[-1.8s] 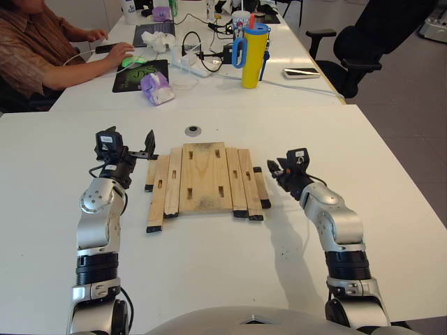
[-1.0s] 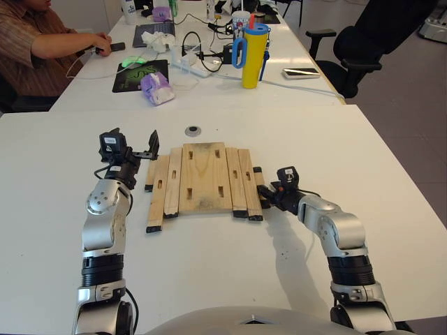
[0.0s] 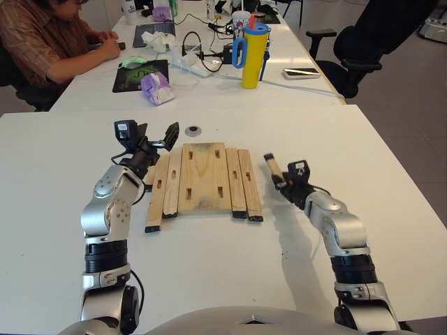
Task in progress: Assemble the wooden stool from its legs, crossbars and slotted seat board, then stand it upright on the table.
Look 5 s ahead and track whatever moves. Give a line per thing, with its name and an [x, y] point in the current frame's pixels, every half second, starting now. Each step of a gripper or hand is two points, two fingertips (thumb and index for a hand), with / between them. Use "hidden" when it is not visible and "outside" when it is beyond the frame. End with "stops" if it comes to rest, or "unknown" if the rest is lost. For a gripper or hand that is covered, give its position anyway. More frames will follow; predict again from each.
short wooden crossbar with black ends: [276, 172] [255, 156] [234, 139] [229, 136] [199, 115] [166, 148] [160, 159] [162, 160] stops
left gripper: [146, 124]/[177, 122] [176, 113]/[198, 114] [207, 103]/[219, 106] [214, 103]/[219, 107] [179, 86]/[183, 89] [146, 126]/[151, 128] [141, 139]/[146, 141] [147, 139]/[152, 142] [156, 139]/[160, 141] [155, 142]/[162, 141] [145, 118]/[160, 115]
right gripper: [272, 176]/[283, 172] [250, 159]/[261, 153] [227, 142]/[239, 134] [224, 140]/[236, 132] [232, 152]/[246, 141] [259, 139]/[275, 135] [262, 135]/[278, 133] [257, 136]/[273, 134] [254, 140]/[269, 136] [251, 142]/[266, 138] [248, 142]/[263, 138]
hand in image (person's right) on the left: [115, 45]/[119, 49] [106, 37]/[106, 38] [97, 29]/[93, 27] [96, 28]/[91, 25] [97, 30]/[92, 27] [111, 39]/[114, 37] [117, 42]/[124, 43] stops

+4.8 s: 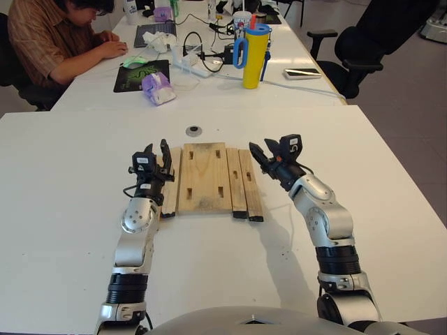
short wooden crossbar with black ends: [165, 160] [164, 159] [164, 158] [164, 158] [164, 158] [164, 158] [164, 158] [170, 144] [193, 92] [213, 94] [216, 93]
slotted wooden leg: [171, 181] [171, 181] [170, 181] [170, 181] [170, 181] [170, 181] [171, 181] [178, 167] [211, 115] [237, 121] [242, 121]
left gripper: [152, 144]/[163, 139] [135, 81]/[156, 80] [126, 45]/[153, 47] [146, 107]/[168, 106] [148, 109]/[169, 107] [142, 117]/[164, 116] [157, 142]/[168, 144] [158, 125]/[165, 129] [174, 63]/[184, 67] [188, 58]/[201, 66] [190, 55]/[203, 63]
right gripper: [249, 142]/[265, 139] [245, 142]/[261, 138] [242, 141]/[257, 137] [239, 142]/[254, 137] [237, 143]/[252, 138] [237, 147]/[251, 142] [236, 150]/[250, 146] [239, 143]/[252, 139] [251, 108]/[253, 113] [268, 87]/[259, 112] [269, 87]/[260, 102]
hand in image (person's right) on the left: [119, 45]/[127, 46] [113, 43]/[120, 45] [109, 42]/[114, 44] [111, 42]/[116, 46] [113, 41]/[119, 45] [115, 42]/[122, 45] [116, 42]/[122, 45] [114, 41]/[120, 44] [112, 41]/[118, 44] [107, 41]/[112, 44] [108, 42]/[114, 44]

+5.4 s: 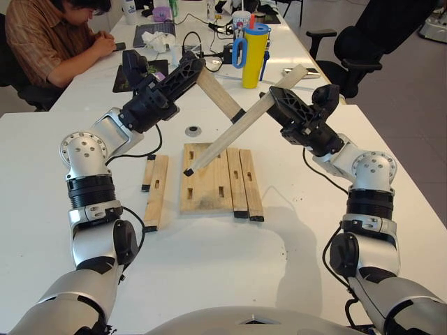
short wooden crossbar with black ends: [218, 93] [220, 91] [226, 109] [217, 139] [211, 153] [206, 167] [199, 172] [200, 170] [187, 168] stops
slotted wooden leg: [245, 121] [254, 121] [263, 128] [251, 148] [245, 156] [242, 166] [233, 170] [233, 167] [220, 168] stops
slotted wooden seat board: [206, 177] [206, 177] [206, 177] [206, 177] [205, 178] [205, 179] [206, 180] [206, 176] [196, 175] stops
dark smartphone: [113, 47] [113, 47] [115, 47] [114, 48] [113, 50] [114, 54] [117, 57] [117, 58] [112, 58] [114, 60] [117, 61]
left gripper: [191, 52]/[205, 61] [163, 25]/[173, 34] [196, 177]/[206, 192] [201, 196]/[206, 216] [201, 197]/[204, 218] [201, 198]/[205, 218] [201, 197]/[206, 217] [200, 193]/[206, 213] [190, 192]/[196, 212] stops
right gripper: [270, 87]/[261, 95] [277, 85]/[267, 94] [275, 103]/[272, 100] [255, 130]/[256, 121] [246, 145]/[247, 131] [242, 164]/[242, 146] [230, 167]/[237, 147] [250, 183]/[254, 161] [235, 181]/[249, 172] [226, 194]/[242, 192] [224, 199]/[242, 196]
hand in image (person's right) on the left: [110, 42]/[115, 45] [110, 43]/[115, 46] [112, 43]/[118, 47] [111, 43]/[116, 47] [111, 46]/[116, 50] [111, 50]/[117, 53] [113, 53]/[119, 57] [114, 54]/[120, 57] [109, 53]/[115, 57] [110, 55]/[116, 58] [112, 55]/[118, 59]
hand in image (person's left) on the right: [107, 38]/[114, 39] [106, 38]/[113, 39] [108, 38]/[115, 39] [107, 38]/[114, 40] [107, 40]/[113, 42] [106, 44]/[112, 45] [108, 47]/[115, 49] [109, 48]/[116, 50] [104, 48]/[110, 50] [105, 49]/[112, 51] [108, 49]/[115, 52]

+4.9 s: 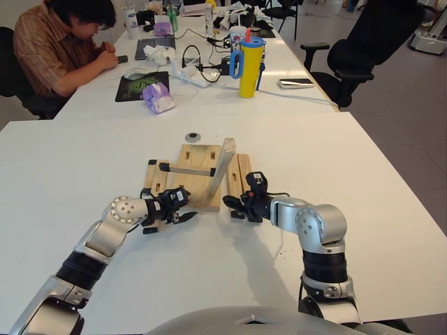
short wooden crossbar with black ends: [187, 170] [195, 169] [203, 169] [213, 168] [212, 163] stops
slotted wooden leg: [221, 169] [229, 168] [237, 167] [245, 162] [244, 156] stops
slotted wooden leg: [235, 186] [238, 183] [241, 181] [242, 177] [256, 140] [273, 105] [235, 46] [186, 105] [186, 91] [171, 98] [147, 150]
slotted wooden seat board: [198, 176] [203, 176] [208, 176] [212, 175] [208, 170] stops
slotted wooden leg: [249, 188] [253, 186] [258, 183] [264, 181] stops
dark smartphone: [116, 61] [119, 60] [122, 59] [122, 59] [114, 47] [114, 47] [114, 47] [114, 47] hidden hidden [114, 47]
left gripper: [191, 193]/[197, 212] [197, 194]/[204, 212] [204, 195]/[210, 213] [211, 195]/[218, 212] [207, 187]/[215, 207] [199, 191]/[208, 211] [172, 120]/[168, 130] [181, 79]/[161, 70] [184, 68]/[175, 59] [166, 70]/[166, 68] [140, 126]/[144, 125]
right gripper: [223, 199]/[241, 197] [231, 197]/[247, 195] [239, 196]/[252, 192] [241, 190]/[252, 186] [254, 156]/[266, 154] [270, 117]/[290, 121] [253, 72]/[265, 70] [241, 142]/[259, 135] [244, 142]/[261, 137] [236, 172]/[242, 162] [221, 214]/[227, 198]
hand in image (person's right) on the left: [112, 55]/[117, 59] [115, 55]/[121, 58] [117, 54]/[124, 57] [117, 54]/[124, 57] [112, 43]/[118, 47] [112, 43]/[117, 47] [112, 43]/[119, 47] [108, 43]/[114, 48] [108, 45]/[112, 50] [108, 43]/[114, 47] [112, 42]/[119, 45]
hand in image (person's left) on the right: [107, 50]/[114, 52] [111, 49]/[118, 51] [114, 49]/[121, 50] [115, 49]/[122, 50] [108, 38]/[115, 39] [108, 38]/[115, 39] [109, 38]/[116, 39] [108, 38]/[114, 40] outside outside [108, 38]/[115, 39]

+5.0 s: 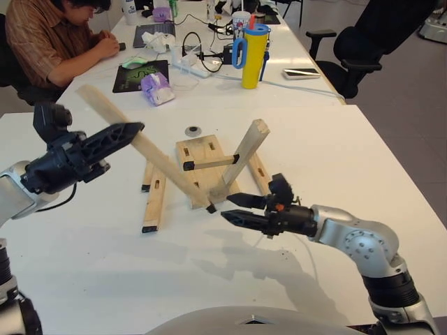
short wooden crossbar with black ends: [212, 163] [212, 163] [212, 163] [213, 162] [214, 161] [222, 160] [227, 159] [228, 158] [227, 156] stops
slotted wooden leg: [244, 156] [244, 156] [244, 156] [246, 156] [247, 157] [255, 155] [260, 153] [260, 151] [259, 149] stops
slotted wooden leg: [147, 150] [156, 162] [165, 161] [172, 161] [178, 160] [188, 159] [194, 158] [195, 157] [194, 155] [192, 155] [192, 158]
slotted wooden seat board: [208, 170] [208, 170] [208, 170] [209, 169] [212, 169] [220, 168] [224, 167] [223, 166] [221, 165] stops
dark smartphone: [114, 47] hidden [115, 48] [116, 49] [117, 50] [121, 51] [123, 52] [120, 54] [117, 52] [115, 49] [115, 48]
left gripper: [140, 126]/[144, 125] [150, 142]/[157, 147] [160, 142]/[168, 151] [173, 146]/[178, 160] [183, 147]/[185, 164] [193, 145]/[198, 162] [199, 144]/[205, 161] [200, 143]/[204, 160] [198, 142]/[202, 158] [194, 147]/[199, 164] [186, 134]/[196, 150]
right gripper: [221, 214]/[227, 198] [201, 207]/[214, 191] [196, 208]/[210, 191] [196, 208]/[208, 190] [196, 207]/[207, 190] [198, 203]/[205, 193] [202, 187]/[206, 182] [208, 154]/[212, 151] [218, 160]/[222, 158] [222, 178]/[226, 177] [217, 177]/[222, 175]
hand in image (person's left) on the right: [108, 38]/[115, 39] [110, 38]/[117, 38] [117, 38]/[126, 39] [115, 39]/[122, 41] [114, 41]/[121, 43] [121, 43]/[127, 44] [123, 45]/[130, 46] [118, 46]/[125, 47] [115, 44]/[122, 45] [113, 41]/[119, 42] [112, 40]/[118, 41]

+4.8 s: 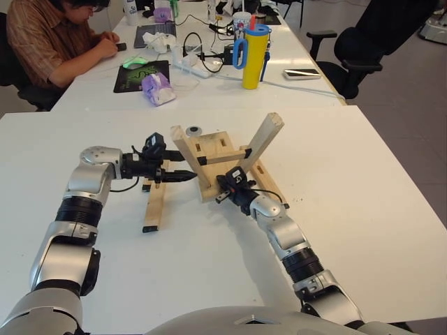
short wooden crossbar with black ends: [224, 157] [224, 157] [225, 158] [225, 158] [224, 157] [223, 157] [219, 147] [218, 153] [205, 156] [187, 159] [169, 163]
slotted wooden leg: [258, 148] [258, 148] [258, 148] [258, 149] [257, 148] [256, 148] [252, 140] [250, 147] [234, 150] [202, 150] [170, 150]
slotted wooden leg: [191, 158] [192, 158] [192, 158] [193, 158] [192, 158] [191, 158] [185, 141] [186, 151] [176, 153] [174, 167] [171, 181]
slotted wooden seat board: [219, 165] [219, 166] [219, 166] [219, 167] [219, 166] [218, 165] [216, 160] [216, 162] [211, 164] [206, 172] [201, 179]
slotted wooden leg: [156, 193] [156, 193] [156, 193] [156, 193] [156, 193] [156, 193] [156, 193] [156, 193] [155, 193] [150, 192] [145, 192]
left gripper: [189, 156]/[197, 175] [181, 101]/[194, 113] [174, 45]/[192, 50] [165, 13]/[187, 13] [152, 78]/[173, 79] [139, 143]/[159, 145] [148, 142]/[167, 144] [141, 137]/[161, 139] [148, 136]/[168, 141] [166, 169]/[181, 177] [184, 201]/[193, 213]
right gripper: [217, 177]/[222, 175] [217, 177]/[222, 175] [217, 177]/[222, 175] [216, 177]/[221, 175] [213, 182]/[217, 179] [210, 186]/[214, 184] [192, 165]/[196, 162] [239, 176]/[243, 174] [250, 142]/[255, 140] [242, 151]/[246, 149] [234, 160]/[238, 158]

